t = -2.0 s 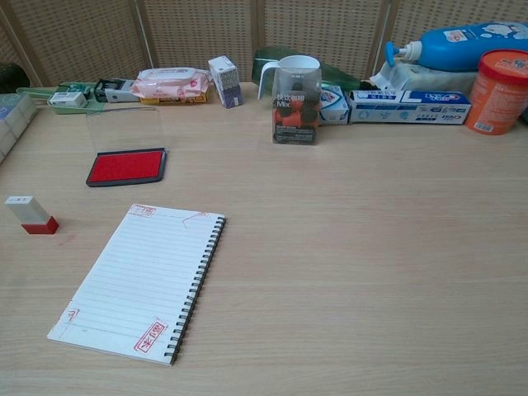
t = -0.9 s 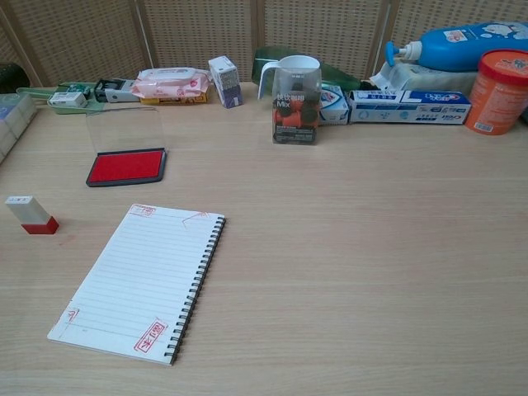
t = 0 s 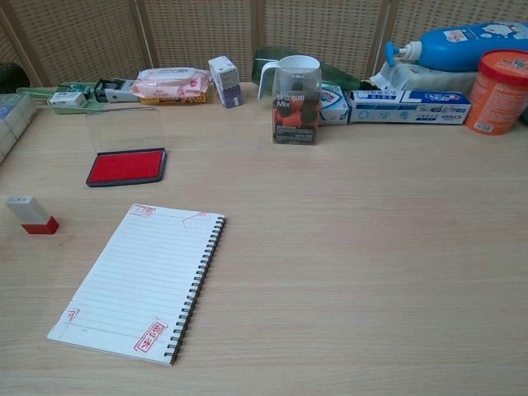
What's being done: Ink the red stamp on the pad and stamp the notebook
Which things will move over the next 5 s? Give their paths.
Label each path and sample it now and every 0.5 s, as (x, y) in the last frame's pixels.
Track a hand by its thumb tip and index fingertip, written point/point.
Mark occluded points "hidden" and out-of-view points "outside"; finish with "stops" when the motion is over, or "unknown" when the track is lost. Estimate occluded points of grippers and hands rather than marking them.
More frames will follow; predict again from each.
white and red stamp: (32, 215) (32, 215) (32, 215) (32, 215) (32, 215) (35, 211) (35, 203) (36, 184) (46, 163) (72, 148) (98, 151)
grey robot hand: outside (1, 216)/(17, 187) (10, 218)/(30, 190) (19, 214)/(36, 189) (22, 212)/(35, 194) (16, 212)/(23, 199) (14, 206)/(20, 194) (14, 183)/(19, 174) (24, 157)/(33, 151) (56, 139)/(63, 135) (86, 145)/(93, 140)

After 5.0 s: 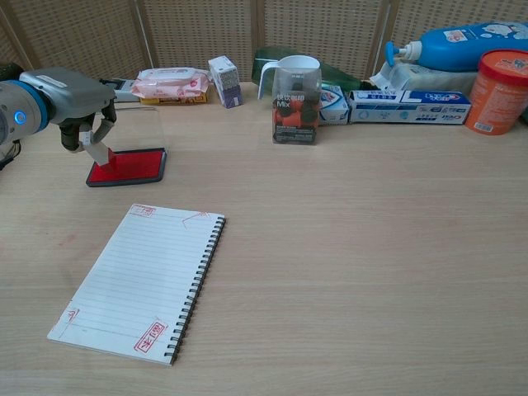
white and red stamp: (98, 151) (105, 157) (106, 160) (104, 148) (90, 166) (79, 238) (87, 285) (84, 305) (78, 308) (80, 313) (81, 314)
grey robot hand: (86, 145)/(93, 140) (94, 153)/(102, 148) (97, 156)/(105, 151) (92, 144)/(99, 138) (69, 157)/(80, 153) (53, 226)/(63, 225) (61, 273)/(71, 276) (59, 293)/(67, 298) (56, 296)/(62, 302) (60, 305)/(63, 312) (62, 307)/(65, 314)

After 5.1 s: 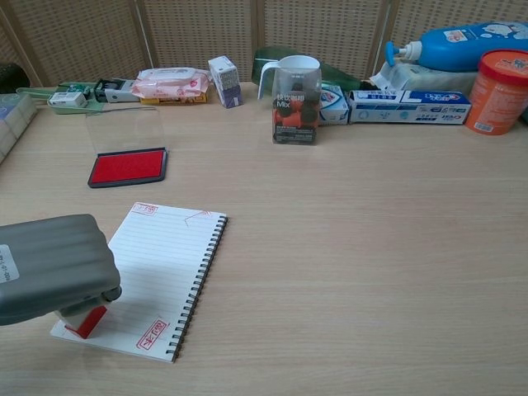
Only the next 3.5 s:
white and red stamp: (81, 314) (71, 305) (50, 229) (9, 196) hidden hidden hidden hidden
grey robot hand: (62, 307)/(65, 314) (46, 290)/(50, 295) (18, 213)/(25, 216) (0, 180)/(0, 181) outside outside outside outside

